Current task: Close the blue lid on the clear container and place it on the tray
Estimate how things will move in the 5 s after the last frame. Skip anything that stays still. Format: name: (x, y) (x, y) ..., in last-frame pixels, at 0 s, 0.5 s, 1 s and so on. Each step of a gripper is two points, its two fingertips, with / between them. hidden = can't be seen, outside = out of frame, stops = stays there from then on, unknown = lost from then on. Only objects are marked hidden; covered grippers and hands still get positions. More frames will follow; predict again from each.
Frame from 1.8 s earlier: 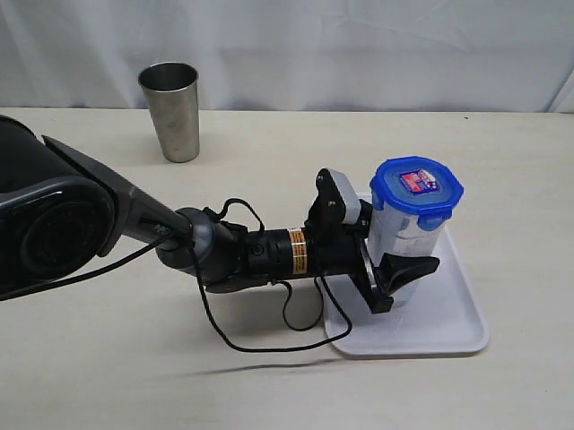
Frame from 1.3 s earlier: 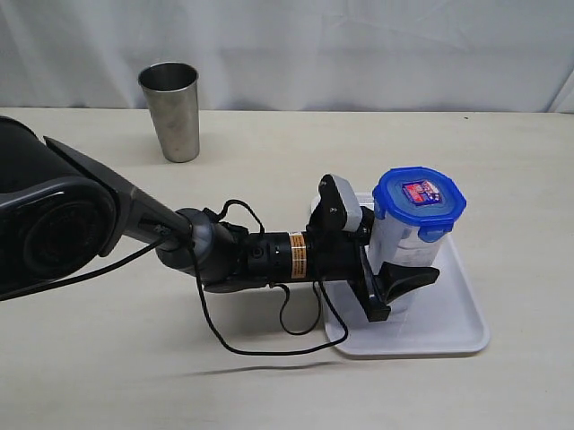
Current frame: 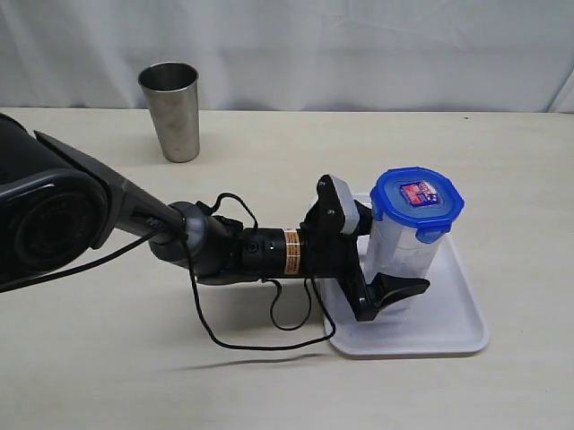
clear container with blue lid: (407, 235) (407, 235) (398, 228) stops
robot's left gripper: (404, 227)/(430, 284) (394, 232)/(413, 292) (370, 219)/(387, 274) (355, 209)/(368, 260) (348, 235)/(348, 241) (272, 153)/(272, 153) (146, 81)/(146, 81) (109, 59)/(109, 59) stops

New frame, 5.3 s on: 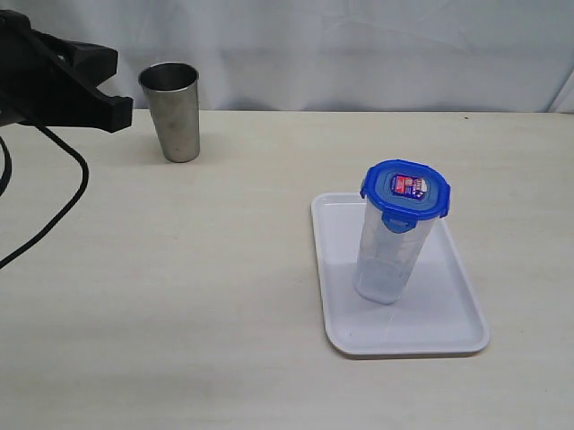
robot's left gripper: (113, 59)/(113, 59) (113, 59)/(113, 59) (76, 62)/(76, 62) outside outside outside outside outside outside outside outside

